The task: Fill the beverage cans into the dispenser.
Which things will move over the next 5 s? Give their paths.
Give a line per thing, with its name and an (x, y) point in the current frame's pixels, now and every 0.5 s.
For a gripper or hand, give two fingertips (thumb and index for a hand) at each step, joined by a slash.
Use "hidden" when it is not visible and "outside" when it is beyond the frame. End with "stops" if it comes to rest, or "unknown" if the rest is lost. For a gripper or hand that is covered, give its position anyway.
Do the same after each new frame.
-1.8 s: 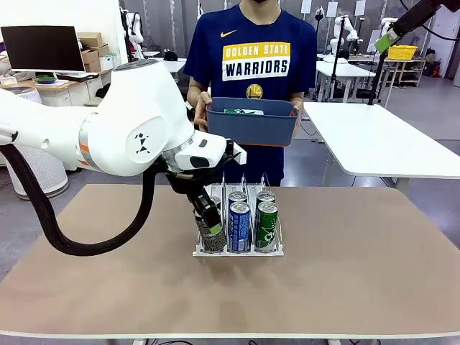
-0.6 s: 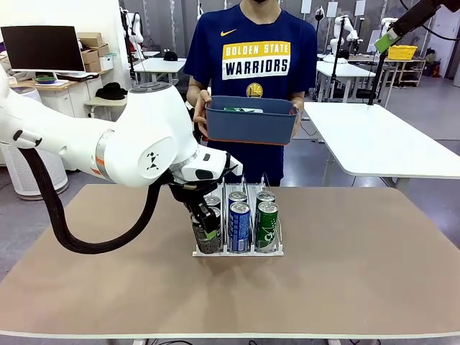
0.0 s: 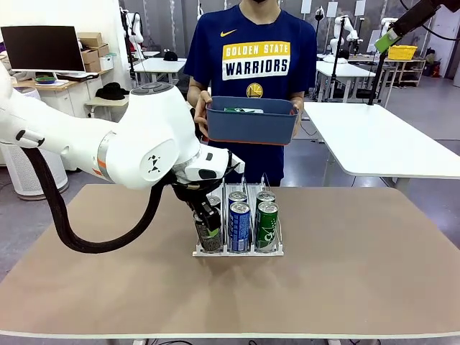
black beverage can: (208, 231) (206, 226) (211, 217) (213, 220) (211, 226) (210, 229) stops
black beverage can: (211, 229) (211, 224) (213, 210) (213, 210) (213, 215) stops
black beverage can: (212, 217) (213, 213) hidden hidden hidden (211, 208) stops
robot's left gripper: (213, 233)/(203, 220) (210, 227)/(200, 214) (219, 218)/(208, 206) (219, 223)/(209, 212) (215, 228)/(206, 218) (215, 231)/(205, 221) (215, 230)/(205, 220) (218, 221)/(202, 206) (218, 214)/(201, 198) (219, 214)/(201, 198) (206, 187)/(190, 176)

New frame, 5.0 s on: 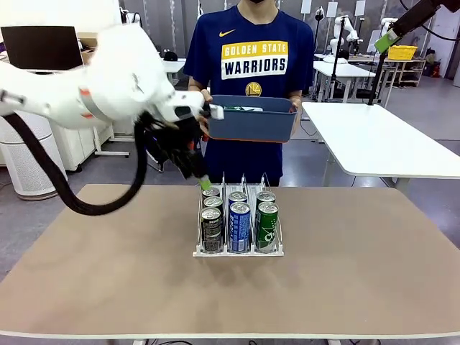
green beverage can: (243, 114) (243, 114) (244, 114) (245, 113) (247, 114) (249, 108) (252, 87) (255, 80) (255, 81) (255, 83) (254, 86)
hand on the right: (292, 104)/(295, 125) (292, 105)/(295, 126) (292, 103)/(301, 124) (274, 99)/(286, 118) (246, 100)/(251, 112) (247, 98)/(253, 110) (254, 86)/(251, 95) (259, 77)/(252, 85) (260, 78)/(253, 86) (261, 81)/(254, 89) (261, 82)/(253, 93)
robot's left gripper: (206, 187)/(190, 176) (167, 144)/(156, 136) (158, 119)/(149, 113) (159, 118)/(150, 113) (148, 88)/(136, 82) (143, 64)/(129, 57) (141, 61)/(127, 55) (138, 46)/(124, 38) (138, 38)/(123, 29) (136, 31)/(122, 20) (138, 32)/(123, 21)

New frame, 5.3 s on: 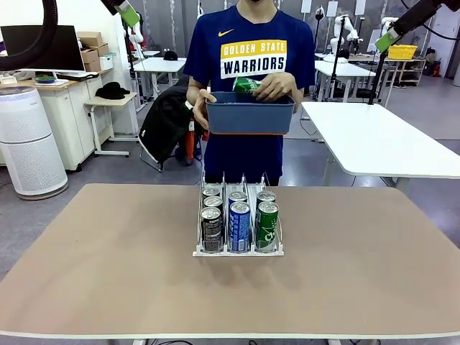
green beverage can: (254, 88) (282, 48) (321, 64) (328, 80) (331, 81) (334, 84) stops
blue-gray plastic bin: (250, 113) (240, 111) (228, 109) (220, 113) (216, 119) (228, 117) (234, 115) stops
hand on the left: (216, 101)/(208, 126) (207, 97)/(199, 123) (195, 95)/(187, 121) (187, 99)/(179, 125) (183, 105)/(174, 130) (195, 102)/(185, 127) (200, 99)/(190, 125) stops
hand on the right: (260, 83)/(253, 94) (285, 52)/(280, 57) (317, 72)/(313, 82) (318, 74)/(333, 94) (321, 75)/(337, 96) (324, 78)/(340, 99) (327, 79)/(342, 100) (327, 77)/(342, 98) stops
robot's right gripper: (387, 47)/(375, 51) (387, 47)/(375, 51) (387, 47)/(375, 51) (387, 47)/(375, 51) (387, 47)/(375, 51) (386, 49)/(375, 53) (375, 61)/(364, 65) (370, 66)/(357, 70) (363, 72)/(350, 76) (352, 79)/(339, 82) (349, 80)/(336, 82)

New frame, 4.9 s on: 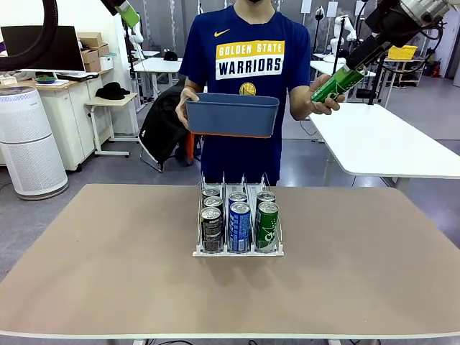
green beverage can: (338, 84) (338, 84) (337, 83) (337, 84) (336, 85) (336, 86) (336, 87) (336, 89) (336, 89) (341, 89) (349, 109)
blue-gray plastic bin: (232, 115) (232, 116) (232, 115) (231, 116) (229, 117) (227, 117) (224, 118) (223, 119) (230, 121) (240, 118) (248, 116)
hand on the left: (198, 99)/(189, 126) (198, 99)/(189, 126) (198, 99)/(188, 126) (197, 100)/(187, 126) (196, 101)/(186, 127) (192, 101)/(182, 128) (189, 102)/(179, 129) (188, 104)/(178, 130) (195, 106)/(185, 132) (205, 103)/(196, 129) (212, 98)/(204, 127)
hand on the right: (328, 75)/(344, 97) (328, 75)/(344, 97) (328, 75)/(343, 97) (327, 76)/(343, 97) (328, 76)/(344, 99) (330, 71)/(350, 103) (333, 67)/(356, 107) (335, 68)/(362, 112) (313, 89)/(333, 124) (283, 100)/(285, 130) (290, 100)/(292, 129)
robot's right gripper: (349, 80)/(336, 82) (344, 83)/(336, 85) (347, 84)/(338, 84) (347, 84)/(338, 85) (346, 84)/(337, 85) (346, 84)/(337, 85) (346, 85)/(337, 86) (346, 85)/(337, 86) (346, 85)/(337, 86) (348, 84)/(339, 85) (365, 96)/(354, 95)

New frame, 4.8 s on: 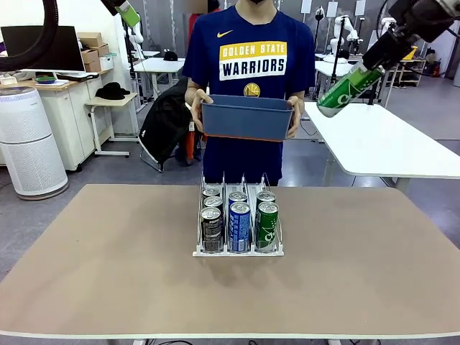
green beverage can: (348, 90) (351, 137) (349, 156) (346, 169) (328, 184) (315, 201) (306, 215) (302, 223) (297, 225) (288, 223) (281, 219)
robot's right gripper: (358, 85)/(349, 84) (365, 129)/(354, 129) (356, 168)/(346, 168) (357, 166)/(347, 166) (341, 179)/(326, 180) (327, 198)/(308, 201) (316, 211)/(298, 215) (314, 218)/(297, 222) (309, 223)/(292, 227) (298, 220)/(280, 224) (287, 219)/(268, 222)

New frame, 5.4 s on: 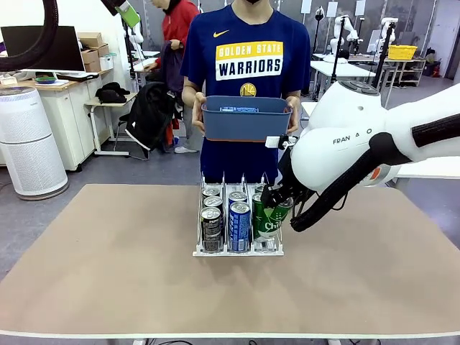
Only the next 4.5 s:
green beverage can: (275, 216) (271, 218) (268, 226) stops
robot's right gripper: (286, 213)/(268, 216) (284, 214)/(266, 216) (280, 222)/(263, 224) (283, 220)/(261, 225) (286, 207)/(259, 213) (289, 198)/(263, 204) (289, 197)/(264, 205) (310, 142)/(292, 149) (332, 67)/(316, 64) (355, 18)/(338, 7)

